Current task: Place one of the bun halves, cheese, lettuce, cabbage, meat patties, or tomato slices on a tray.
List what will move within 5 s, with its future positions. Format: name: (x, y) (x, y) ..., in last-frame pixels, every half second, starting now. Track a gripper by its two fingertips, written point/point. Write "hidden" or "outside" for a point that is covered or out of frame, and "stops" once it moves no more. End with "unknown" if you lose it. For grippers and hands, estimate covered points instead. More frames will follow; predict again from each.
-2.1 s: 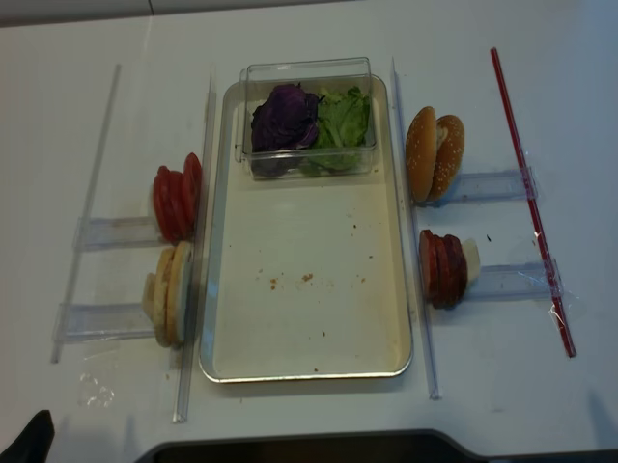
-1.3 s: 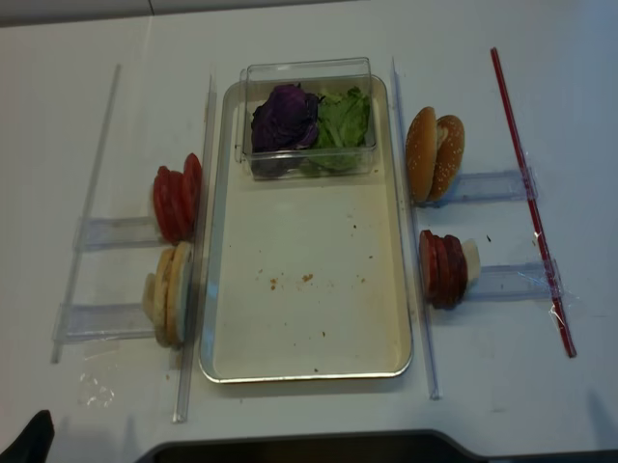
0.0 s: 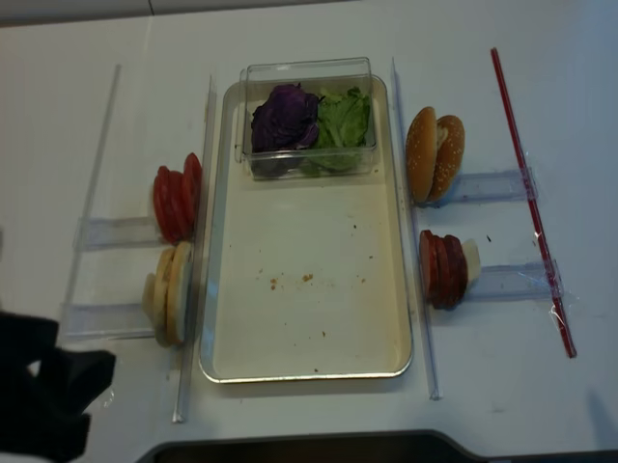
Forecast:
black robot gripper: (112, 357)/(87, 421) (184, 275)/(147, 306) (206, 264)/(162, 270) (215, 269)/(167, 273) (219, 276)/(168, 278) (211, 283)/(165, 283) (195, 288)/(160, 287) (185, 288)/(165, 286) stops

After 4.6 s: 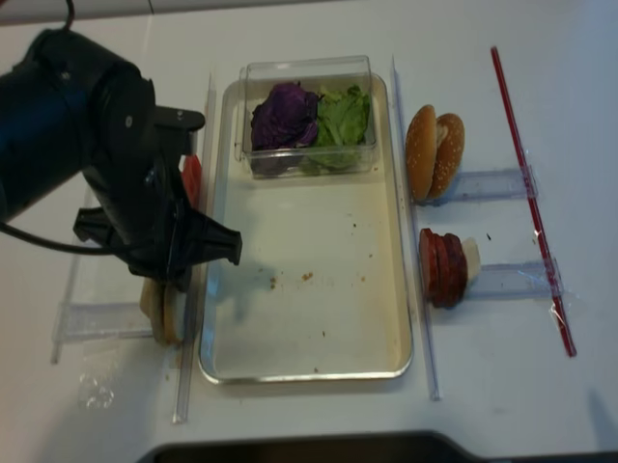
pale bun half with red spot: (177, 294) (181, 292) (187, 278) (216, 247) (258, 230) (288, 236) (301, 243) (312, 251) (312, 259) (311, 267) (306, 272)
black robot gripper: (183, 288)/(166, 286) (185, 287)/(168, 284) (190, 272)/(173, 271) (218, 241)/(201, 242) (258, 225)/(242, 226) (287, 228)/(272, 231) (298, 235)/(284, 240) (307, 241)/(293, 250) (309, 249)/(295, 259) (311, 257)/(296, 268) (309, 264)/(287, 280)

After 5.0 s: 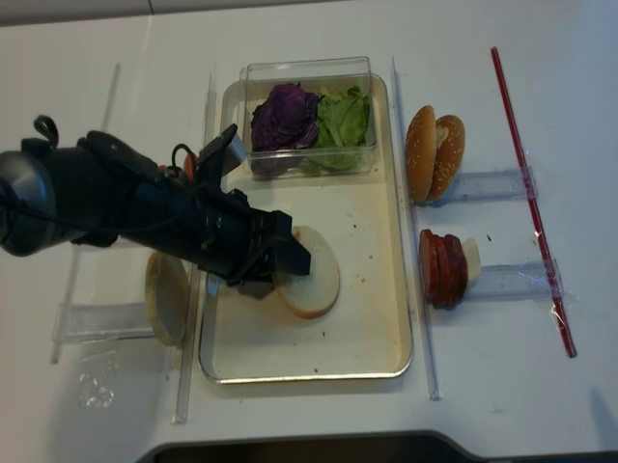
black robot gripper: (309, 264)/(287, 280) (302, 251)/(279, 266) (292, 242)/(265, 249) (270, 225)/(239, 225) (223, 216)/(193, 210) (171, 229)/(143, 226) (126, 255)/(90, 267) (81, 281)/(37, 308) (51, 334)/(25, 359) (24, 391)/(19, 412) (25, 423)/(27, 440)

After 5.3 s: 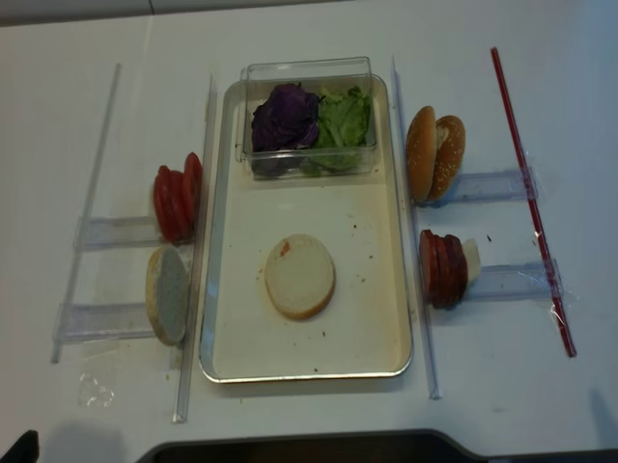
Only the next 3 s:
black robot gripper: (35, 432)/(37, 449) (36, 425)/(39, 442) (38, 418)/(41, 435) stops

